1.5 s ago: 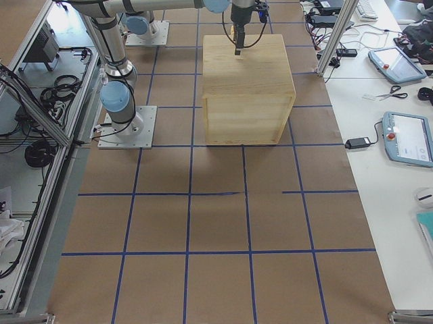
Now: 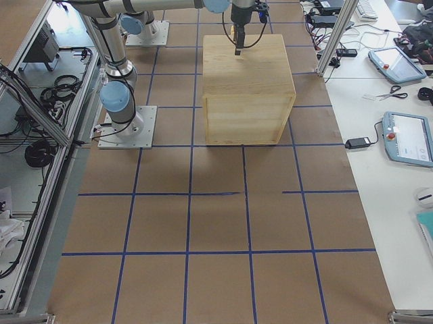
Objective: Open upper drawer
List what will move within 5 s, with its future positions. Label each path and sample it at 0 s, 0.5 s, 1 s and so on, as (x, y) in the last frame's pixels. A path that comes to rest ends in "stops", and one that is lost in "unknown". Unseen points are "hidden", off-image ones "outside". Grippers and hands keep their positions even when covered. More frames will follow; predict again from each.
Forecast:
wooden upper drawer: hidden hidden hidden hidden hidden hidden hidden (243, 54) (242, 49) (242, 44) (242, 40)

